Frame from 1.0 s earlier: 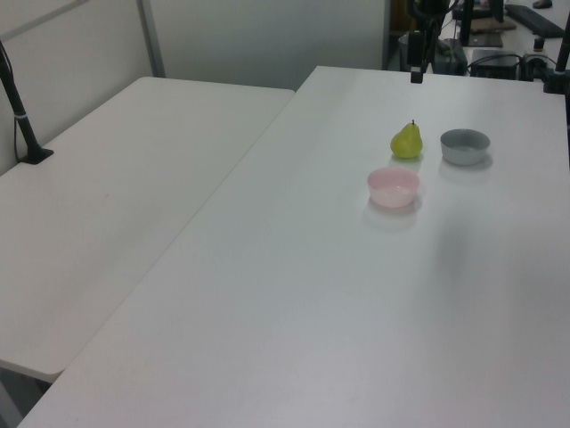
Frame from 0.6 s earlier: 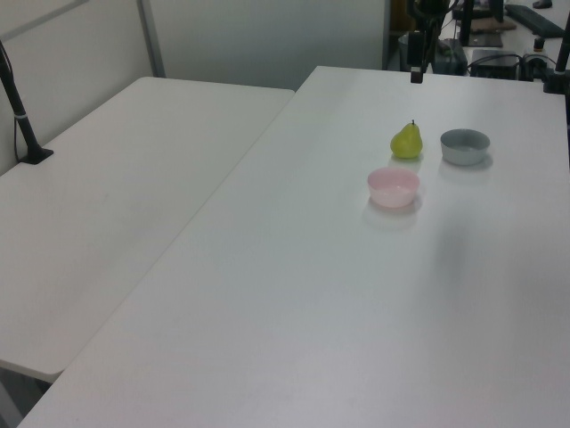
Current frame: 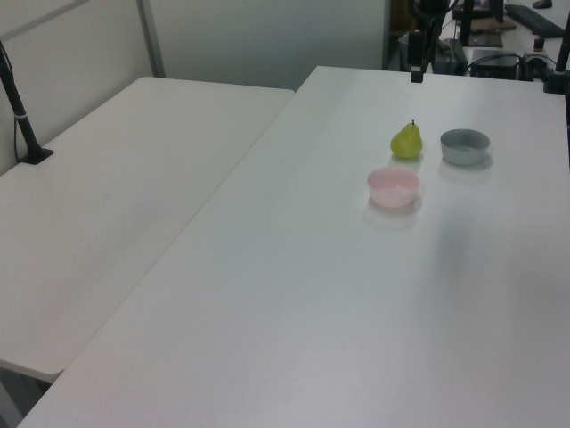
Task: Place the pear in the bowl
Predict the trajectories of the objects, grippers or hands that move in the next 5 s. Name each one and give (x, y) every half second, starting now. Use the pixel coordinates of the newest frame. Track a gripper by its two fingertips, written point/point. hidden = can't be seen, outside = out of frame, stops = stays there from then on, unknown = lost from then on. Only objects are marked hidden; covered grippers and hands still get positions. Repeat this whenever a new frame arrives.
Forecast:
green pear: (407, 143) (407, 143) (407, 143) (407, 143) (407, 143) (407, 143) (407, 143) (408, 136) (411, 115) (415, 82) (413, 69)
gripper: (429, 62)/(417, 81) (431, 57)/(423, 75) (431, 54)/(424, 71) (427, 61)/(422, 78) (420, 96)/(416, 113) (413, 122)/(409, 140) (410, 134)/(405, 152) (408, 139)/(405, 154) (410, 126)/(407, 140) (416, 80)/(413, 94) (413, 69)/(411, 83)

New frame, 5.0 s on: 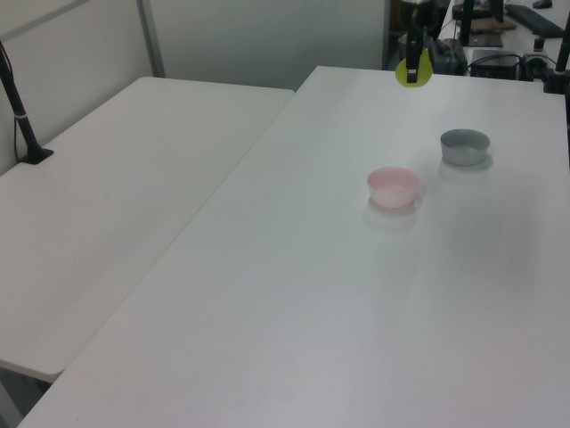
green pear: (414, 69) (402, 81) (400, 96) (402, 110) (397, 146) (391, 167) (392, 174) (393, 175) (400, 179) stops
gripper: (414, 68)/(412, 83) (402, 79)/(400, 94) (398, 98)/(395, 115) (403, 107)/(400, 125) (397, 143)/(393, 160) (392, 162)/(388, 179) (393, 169)/(389, 186) (393, 169)/(389, 187) (394, 166)/(389, 187) (393, 134)/(387, 155) (412, 82)/(404, 102)

